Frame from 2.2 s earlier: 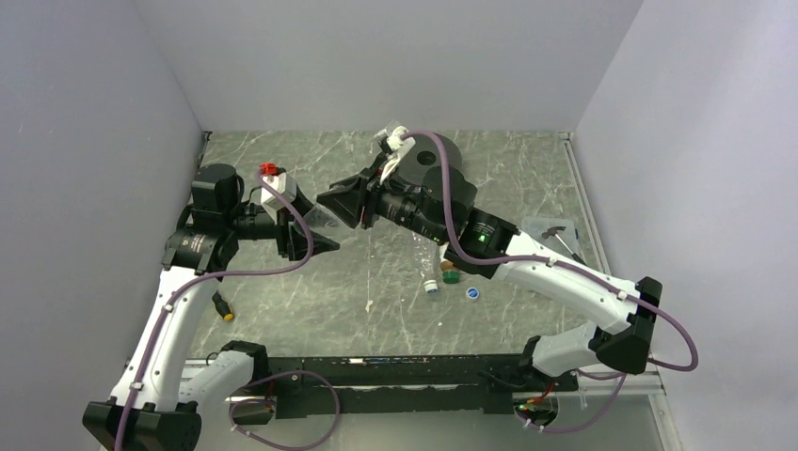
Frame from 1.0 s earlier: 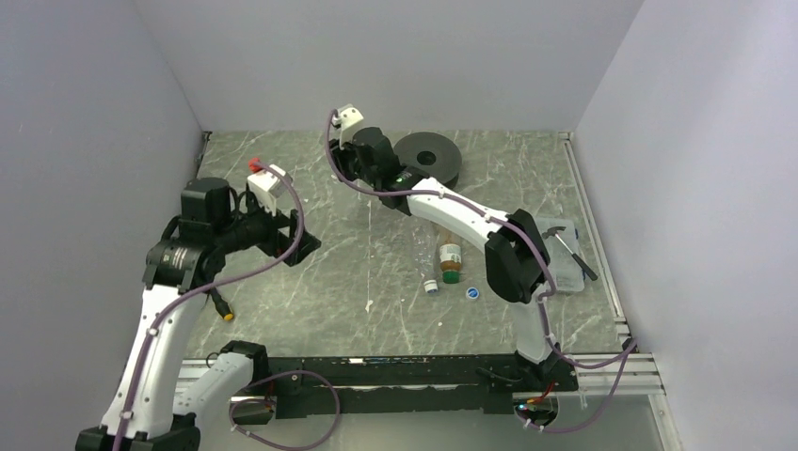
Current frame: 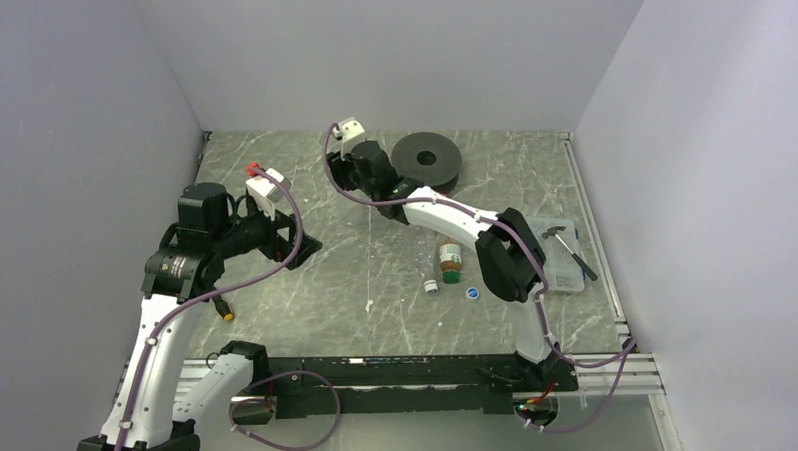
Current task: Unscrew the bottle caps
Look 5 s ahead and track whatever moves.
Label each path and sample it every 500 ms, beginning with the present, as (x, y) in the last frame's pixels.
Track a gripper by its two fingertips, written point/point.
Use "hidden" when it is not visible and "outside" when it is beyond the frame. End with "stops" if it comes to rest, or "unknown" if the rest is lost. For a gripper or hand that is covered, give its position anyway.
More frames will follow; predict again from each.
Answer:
clear plastic bottle: (425, 255) (425, 255) (425, 255) (425, 255) (425, 256) (420, 257) (384, 244) (351, 231) (338, 225) (325, 223) (311, 217)
white and blue bottle cap: (431, 287) (431, 287) (431, 287) (431, 287) (431, 287) (422, 288) (407, 278) (392, 268) (377, 258) (368, 258) (357, 253)
robot's left gripper: (293, 221)/(321, 244) (294, 218)/(322, 241) (294, 216)/(322, 239) (299, 215)/(325, 238) (303, 216)/(328, 240) (309, 216)/(330, 242) (320, 218)/(328, 262) (318, 220)/(319, 262) (327, 229)/(324, 254) (326, 204)/(327, 216) (324, 204)/(325, 214)
robot's right gripper: (332, 172)/(350, 163) (327, 176)/(359, 159) (332, 154)/(367, 138) (394, 241)/(429, 229) (401, 259)/(434, 247) (403, 270)/(426, 262) (388, 274)/(408, 264) (352, 253)/(367, 241) (342, 237)/(354, 237) (329, 228)/(337, 236) (322, 225)/(328, 234)

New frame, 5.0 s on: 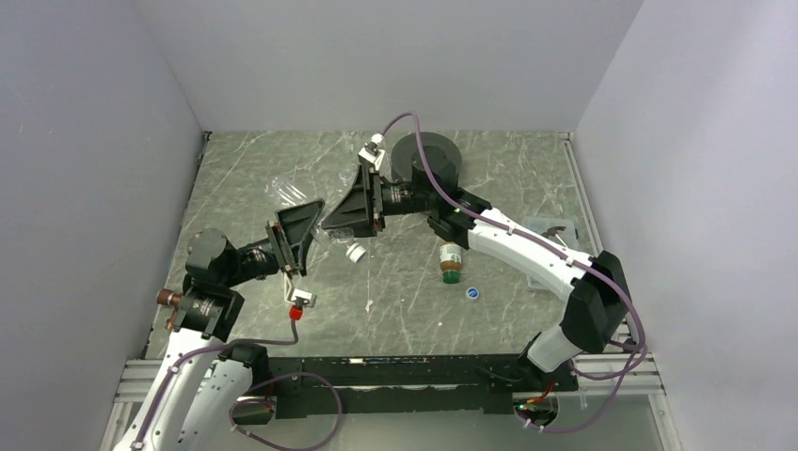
clear plastic bottle: (311, 217) (305, 218) (295, 188) (292, 191) (291, 191) (292, 190) (299, 194) (310, 202) (301, 195) (303, 197) (308, 201)
white and blue bottle cap: (357, 253) (352, 252) (332, 171) hidden hidden hidden hidden hidden hidden hidden hidden
robot's left gripper: (324, 204)/(325, 214) (319, 206)/(321, 216) (296, 170)/(311, 190) (303, 187)/(318, 203) (304, 187)/(319, 203) (303, 185)/(319, 200) (312, 188)/(326, 202) (337, 208)/(341, 227) (319, 187)/(331, 204) stops
robot's right gripper: (322, 226)/(328, 234) (323, 206)/(338, 216) (342, 173)/(369, 160) (312, 164)/(347, 150) (300, 146)/(326, 137) (306, 146)/(319, 142) (302, 145)/(313, 139) (320, 175)/(321, 161) (302, 150)/(339, 126) (306, 154)/(333, 144) (313, 158)/(327, 152)

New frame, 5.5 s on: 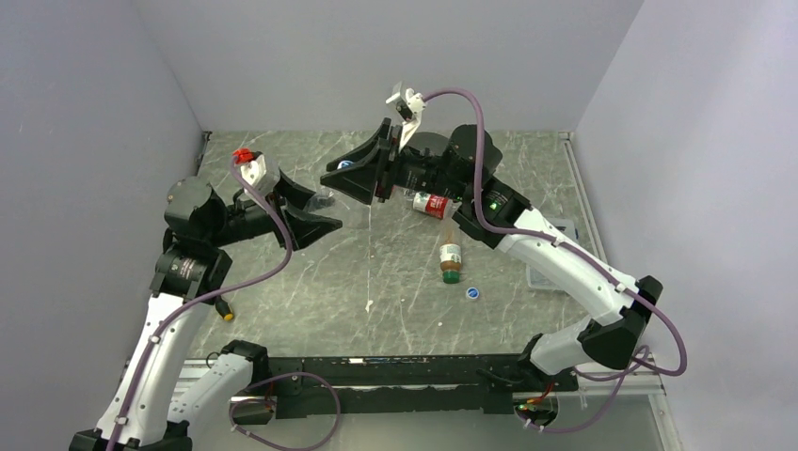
clear plastic bottle: (313, 206) (307, 201) (300, 194) (305, 199) (315, 209) (314, 206) (304, 196) (313, 204) (320, 214) (316, 203) (310, 197)
robot's left gripper: (334, 202)/(341, 221) (322, 196)/(333, 214) (316, 189)/(328, 207) (317, 189)/(330, 207) (341, 215)/(342, 236) (334, 204)/(341, 223) (321, 191)/(333, 208) (331, 200)/(339, 218) (344, 222)/(344, 241) (333, 203)/(341, 220) (318, 190)/(331, 207)
robot's right gripper: (322, 177)/(326, 166) (325, 145)/(361, 122) (310, 158)/(342, 144) (316, 156)/(329, 150) (326, 190)/(329, 176) (323, 162)/(357, 133) (314, 157)/(342, 145) (322, 164)/(333, 157) (326, 197)/(330, 173) (311, 144)/(351, 121) (319, 158)/(349, 147)

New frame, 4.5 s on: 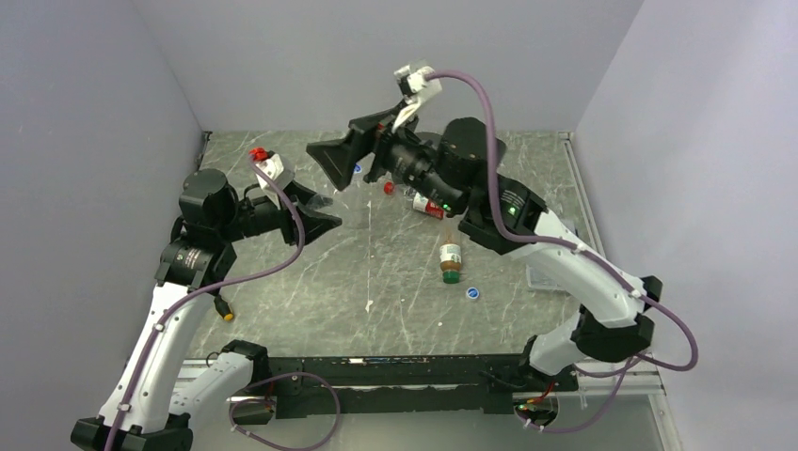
clear plastic bottle: (315, 203) (309, 197) (306, 194) (318, 208) (315, 204) (309, 197) (306, 193) (310, 195) (313, 196) (304, 189) (308, 190)
robot's left gripper: (332, 203)/(341, 219) (318, 190)/(331, 207) (321, 191)/(333, 208) (343, 214)/(344, 233) (336, 203)/(342, 222) (318, 185)/(330, 203) (321, 189)/(333, 207) (345, 216)/(346, 236) (335, 197)/(343, 215) (315, 178)/(328, 196) (318, 181)/(330, 198)
robot's right gripper: (310, 143)/(351, 121) (319, 158)/(349, 148) (330, 157)/(342, 153) (337, 183)/(341, 171) (338, 159)/(370, 134) (311, 158)/(341, 147) (326, 156)/(338, 151) (342, 190)/(347, 176) (333, 162)/(368, 138) (321, 156)/(346, 149) (325, 155)/(338, 151)

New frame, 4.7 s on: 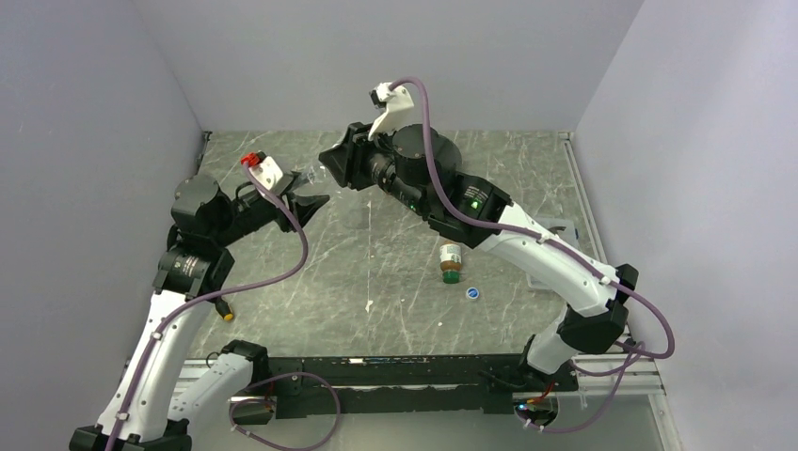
clear plastic bottle: (301, 186) (312, 193) (320, 215) (315, 196) (308, 186) (307, 186) (317, 203) (319, 215) stops
white and blue bottle cap: hidden (345, 158) (353, 183) (348, 167) (350, 157) hidden hidden hidden hidden hidden hidden
robot's left gripper: (314, 178)/(328, 195) (330, 191)/(339, 209) (346, 217)/(342, 237) (337, 196)/(344, 213) (320, 183)/(333, 201) (319, 183)/(331, 201) (333, 203)/(341, 222) (336, 217)/(341, 237) (335, 218)/(341, 238) stops
robot's right gripper: (325, 153)/(337, 150) (330, 165)/(340, 158) (336, 197)/(335, 181) (338, 160)/(369, 133) (322, 144)/(361, 133) (331, 145)/(344, 142) (356, 140)/(365, 133) (407, 220)/(418, 216) (415, 268)/(425, 265) (407, 283)/(423, 277) (389, 263)/(424, 249)

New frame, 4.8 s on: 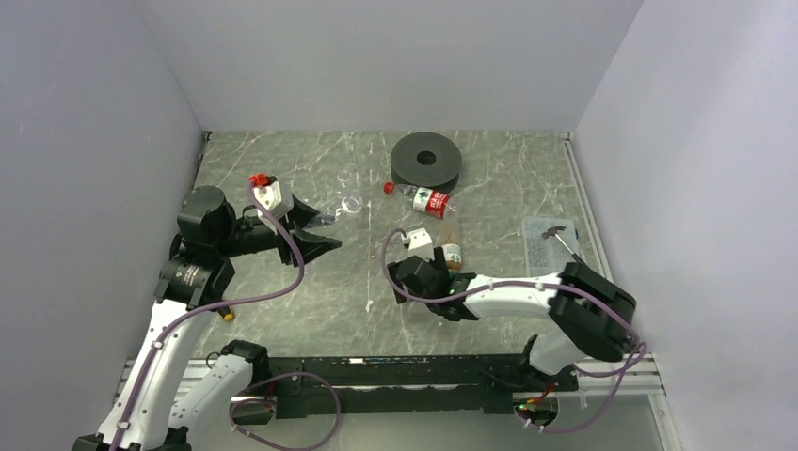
clear plastic bottle: (318, 219) (320, 223) (322, 225) (341, 219) (360, 222) (360, 236) stops
robot's left gripper: (335, 221)/(340, 241) (336, 227)/(342, 246) (337, 228)/(342, 247) (328, 214)/(344, 247) (302, 206)/(329, 232) (295, 205)/(326, 225) stops
robot's right gripper: (399, 283)/(429, 273) (372, 210)/(404, 185) (332, 213)/(357, 190) (349, 198)/(359, 190) (353, 205)/(362, 196) (350, 217)/(359, 209) (343, 223)/(363, 207) (341, 227)/(372, 203) (355, 205)/(388, 183) (400, 181)/(432, 167) (412, 205)/(441, 190)

